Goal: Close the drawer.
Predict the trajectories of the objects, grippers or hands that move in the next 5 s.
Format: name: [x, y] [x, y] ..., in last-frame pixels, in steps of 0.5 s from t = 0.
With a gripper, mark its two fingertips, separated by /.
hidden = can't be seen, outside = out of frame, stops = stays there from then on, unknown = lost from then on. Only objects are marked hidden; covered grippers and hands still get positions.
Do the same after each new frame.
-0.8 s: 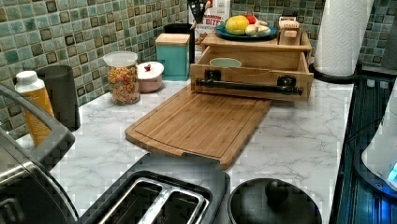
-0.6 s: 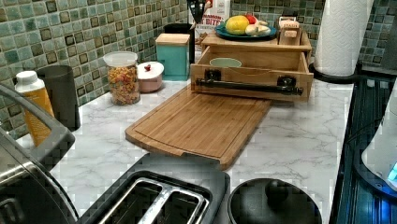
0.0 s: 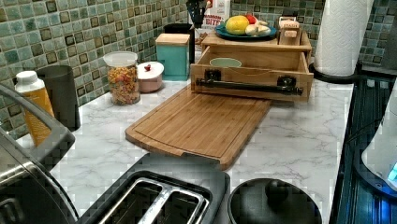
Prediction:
wooden drawer with black handle: [252, 71] [252, 71] [252, 71] [252, 71] [252, 71] [252, 71] [252, 71] [252, 70] [252, 69] [253, 65] [255, 61]
black robot gripper: [197, 28]/[199, 26] [202, 49]/[204, 47] [202, 67]/[204, 65] [204, 82]/[205, 79] [218, 98]/[219, 95] [236, 114]/[237, 111] [251, 119]/[252, 115] [251, 101]/[252, 98] [249, 98]/[250, 95] [252, 88]/[253, 85] [253, 80]/[254, 78]

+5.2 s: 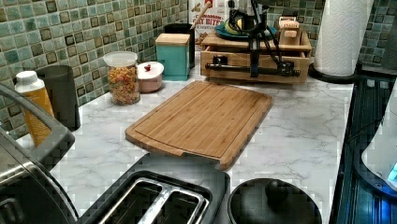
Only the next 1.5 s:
black robot gripper: [254, 77]/[255, 75] [253, 75]/[254, 72] [254, 70]/[255, 68] [254, 69]/[256, 66]

